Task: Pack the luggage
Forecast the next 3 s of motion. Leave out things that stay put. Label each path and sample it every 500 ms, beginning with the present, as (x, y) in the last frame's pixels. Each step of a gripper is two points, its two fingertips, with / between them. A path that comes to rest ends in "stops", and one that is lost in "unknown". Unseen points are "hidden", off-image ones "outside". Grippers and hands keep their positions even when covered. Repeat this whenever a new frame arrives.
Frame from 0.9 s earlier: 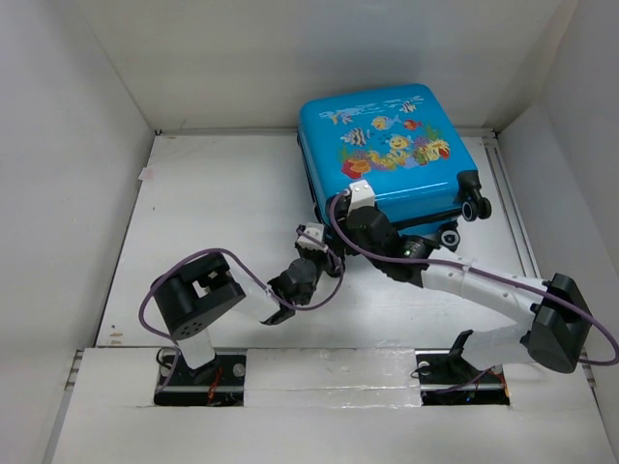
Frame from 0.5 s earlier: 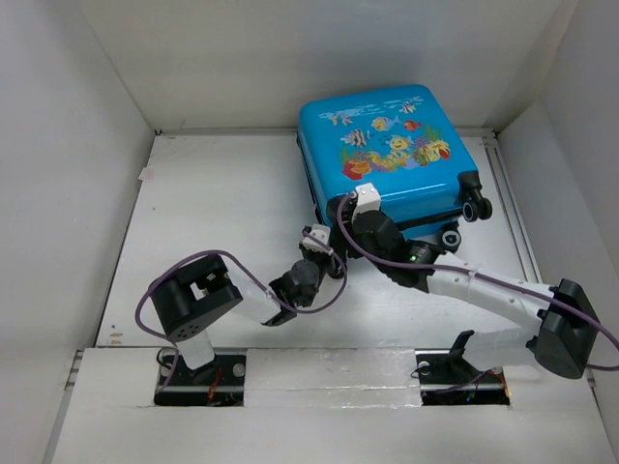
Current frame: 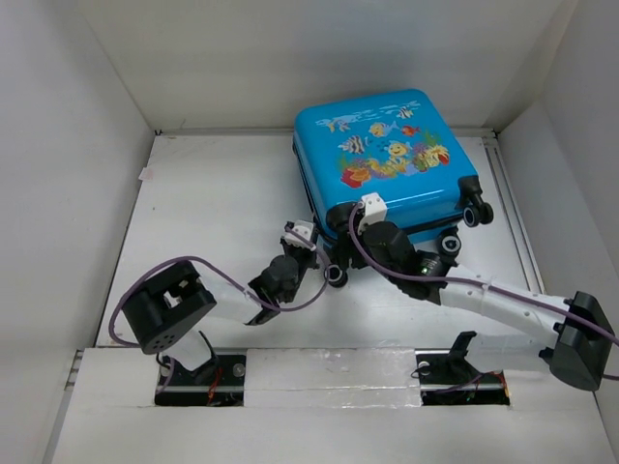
blue suitcase with fish pictures: (386, 170) (373, 168) (364, 170) (360, 170) (359, 173) (353, 190) (341, 220)
robot's left gripper: (313, 230)/(315, 230) (282, 199)/(290, 199) (223, 210)/(250, 196) (241, 232)/(267, 222) (240, 236)/(266, 228) (236, 229)/(260, 222) (221, 217)/(243, 210)
robot's right gripper: (334, 247)/(355, 240) (329, 261)/(336, 257) (323, 268)/(328, 266) (419, 206)/(456, 215) (410, 225)/(432, 227) (399, 258)/(417, 260) (381, 296)/(409, 288)

